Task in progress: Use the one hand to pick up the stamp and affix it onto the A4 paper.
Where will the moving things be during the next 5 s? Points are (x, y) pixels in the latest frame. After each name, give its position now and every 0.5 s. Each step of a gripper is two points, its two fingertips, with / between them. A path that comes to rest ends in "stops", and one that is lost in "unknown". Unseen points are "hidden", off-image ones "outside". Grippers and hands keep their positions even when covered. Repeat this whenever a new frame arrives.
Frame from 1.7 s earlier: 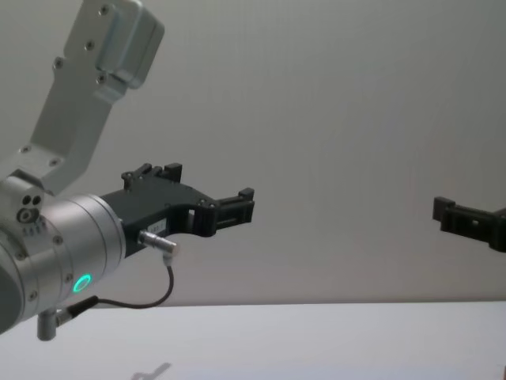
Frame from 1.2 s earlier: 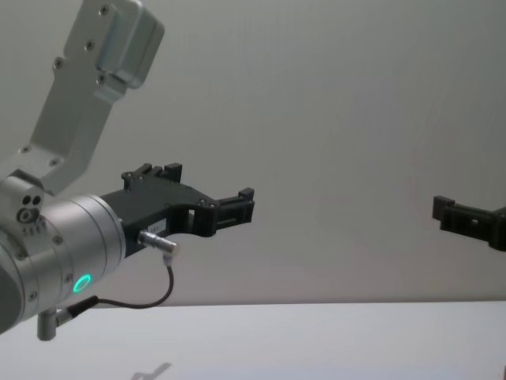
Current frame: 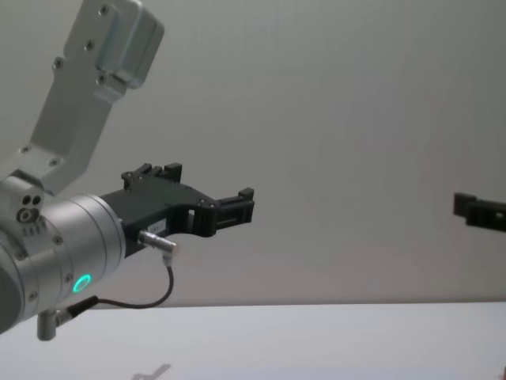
right gripper: (459, 204)/(504, 192) (484, 250)/(504, 237) (504, 286)/(504, 273) outside (504, 341)/(504, 328) outside outside outside outside outside outside

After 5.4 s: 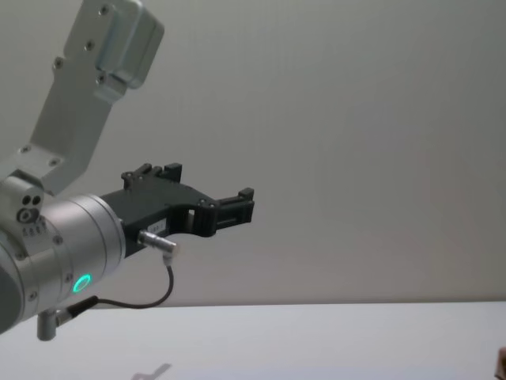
brown wooden stamp: (504, 367) (456, 332) (412, 341) (369, 361) (335, 378) hidden hidden hidden (342, 288) (408, 275) (476, 313)
right gripper: (504, 367)/(504, 361) (443, 326)/(461, 318) (397, 337)/(418, 330) (357, 361)/(376, 356) (323, 378)/(342, 377) (320, 378)/(339, 378) (319, 371)/(339, 370) (310, 326)/(333, 321) (327, 281)/(350, 273) (394, 267)/(416, 259) (466, 308)/(482, 300)

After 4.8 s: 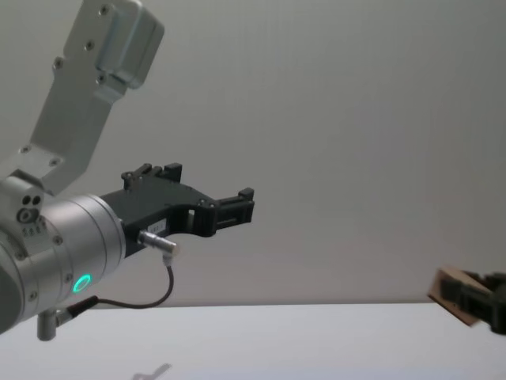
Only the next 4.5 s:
brown wooden stamp: (459, 296) (500, 339) hidden hidden hidden hidden hidden hidden hidden hidden
right gripper: (444, 288)/(466, 280) (498, 338)/(504, 330) outside outside outside outside (491, 326)/(504, 312) (483, 304)/(504, 290) (480, 298)/(504, 284) (480, 296)/(504, 282)

